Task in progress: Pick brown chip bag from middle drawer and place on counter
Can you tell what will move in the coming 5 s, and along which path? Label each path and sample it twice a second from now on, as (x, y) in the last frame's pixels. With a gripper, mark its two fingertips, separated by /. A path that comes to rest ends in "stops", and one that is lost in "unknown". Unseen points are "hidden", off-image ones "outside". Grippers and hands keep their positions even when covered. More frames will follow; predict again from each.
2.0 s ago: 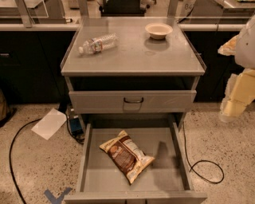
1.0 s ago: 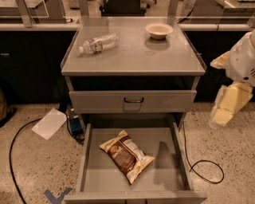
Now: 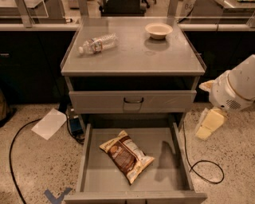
robot gripper: (200, 86)/(199, 137) (195, 103)/(190, 161) (182, 123)/(175, 186) (171, 129)/(163, 193) (165, 128)/(155, 187) (156, 126)/(146, 179) (150, 124)/(138, 169) (150, 130)/(137, 172) (143, 135)/(131, 176) (134, 140)/(122, 179) (125, 145)/(113, 183)

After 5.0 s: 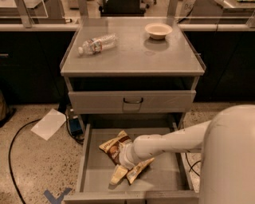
brown chip bag: (127, 156) (127, 156) (127, 156) (127, 156) (127, 156) (127, 156) (127, 156) (127, 156) (127, 154) (126, 151) (123, 143)
robot gripper: (125, 145)/(113, 183) (128, 146)/(116, 183) (130, 144)/(119, 180) (135, 140)/(124, 171) (138, 137)/(127, 167) (139, 136)/(127, 170) (137, 140)/(126, 172) (133, 144)/(126, 166) (131, 146)/(126, 159) (129, 144)/(125, 153) (125, 136)/(122, 145)

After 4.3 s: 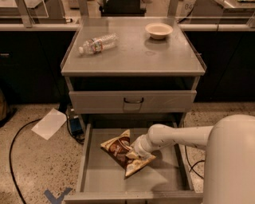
brown chip bag: (127, 153) (124, 146) (121, 139) (118, 134) (118, 121) (119, 101) (123, 80) (126, 58) (131, 52) (136, 52) (141, 53)
robot gripper: (131, 147)/(127, 156) (127, 139)/(123, 148) (123, 131)/(119, 140) (119, 125)/(115, 135) (122, 111)/(117, 121) (127, 90)/(120, 101) (132, 68)/(125, 80) (138, 46)/(130, 59) (141, 38)/(133, 51) (143, 39)/(137, 51) (145, 39)/(141, 51)

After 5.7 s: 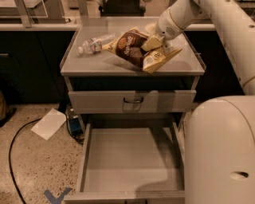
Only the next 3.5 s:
brown chip bag: (142, 50) (147, 51) (152, 51) (151, 48) (150, 40) (150, 37) (151, 45) (151, 45)
robot gripper: (147, 37)/(142, 48) (152, 37)/(147, 48) (156, 37)/(151, 47) (156, 34)/(150, 45) (154, 27)/(149, 37) (154, 25)/(149, 35) (154, 33)/(149, 43) (154, 33)/(149, 43)

